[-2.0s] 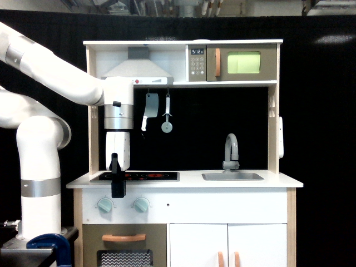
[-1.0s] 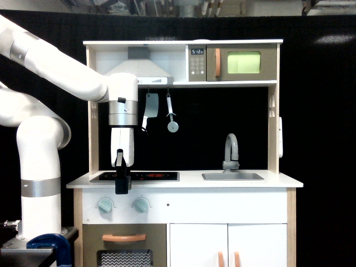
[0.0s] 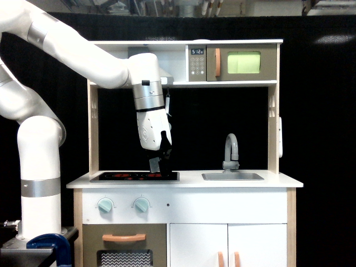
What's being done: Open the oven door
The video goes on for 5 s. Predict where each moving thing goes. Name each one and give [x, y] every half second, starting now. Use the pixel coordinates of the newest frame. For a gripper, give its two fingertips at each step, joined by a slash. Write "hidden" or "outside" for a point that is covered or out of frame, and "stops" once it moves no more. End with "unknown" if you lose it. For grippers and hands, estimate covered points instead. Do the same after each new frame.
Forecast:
gripper: [153, 167]/[169, 171] [158, 164]/[183, 168] [164, 153]/[193, 158] [172, 139]/[202, 144] [180, 127]/[208, 131] [190, 116]/[218, 120] [195, 109]/[224, 112] [195, 103]/[224, 105] [195, 98]/[223, 101] [194, 95]/[222, 98] [193, 92]/[220, 96]

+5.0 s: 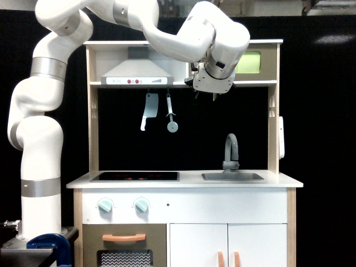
gripper: [193, 92]/[220, 96] [191, 89]/[219, 92] [192, 85]/[219, 88] [195, 78]/[222, 81] [200, 71]/[226, 74] [203, 65]/[229, 68] [204, 62]/[229, 65] [205, 60]/[230, 63] [215, 64]/[220, 65] [217, 65]/[217, 65] [218, 65]/[218, 65]

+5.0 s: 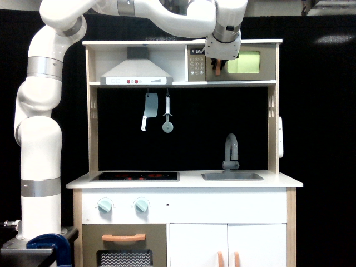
brown microwave oven door: [241, 62] [243, 61] [245, 61] [248, 60] [250, 59] [253, 58] [255, 57] [252, 58] stops
gripper: [218, 65]/[218, 65] [222, 64]/[222, 64] [226, 63]/[226, 63] [230, 62]/[230, 62] [237, 61]/[237, 61] [243, 59]/[243, 59] [245, 58]/[245, 58] [235, 56]/[256, 58] [231, 54]/[259, 57] [220, 56]/[249, 60] [195, 62]/[225, 65]

